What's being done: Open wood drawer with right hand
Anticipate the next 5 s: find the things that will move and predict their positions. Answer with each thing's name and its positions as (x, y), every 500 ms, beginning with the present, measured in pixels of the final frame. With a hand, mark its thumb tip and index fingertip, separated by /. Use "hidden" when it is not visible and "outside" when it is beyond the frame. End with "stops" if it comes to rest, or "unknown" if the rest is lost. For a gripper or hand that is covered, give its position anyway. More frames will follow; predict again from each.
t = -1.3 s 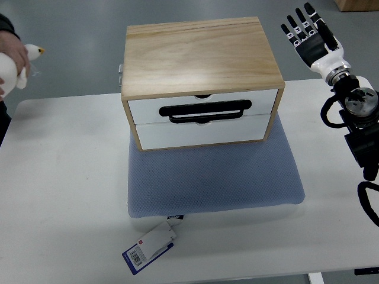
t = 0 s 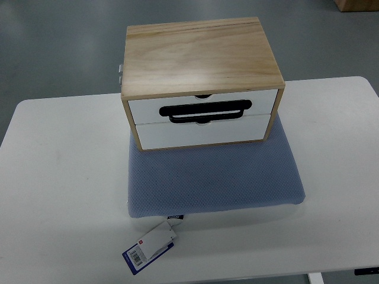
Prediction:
white-fronted wooden drawer with black handle: (203, 105) (203, 105) (203, 105) (203, 105) (203, 105) (204, 108) (205, 115) (207, 122) (207, 128) stops
right black-and-white robot hand: outside outside (179, 138)/(154, 101) (182, 141)/(163, 106) (199, 145)/(180, 112) (211, 151)/(192, 118) (218, 164)/(194, 135) (225, 176)/(195, 150) (228, 187)/(193, 162) (224, 192)/(188, 168) outside

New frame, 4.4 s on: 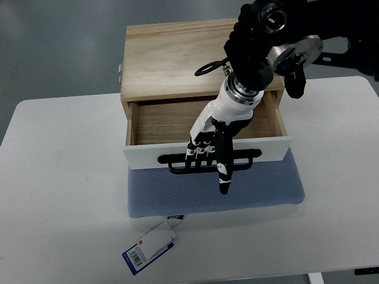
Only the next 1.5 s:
robot's right hand: (207, 180) (206, 170) (198, 21) outside

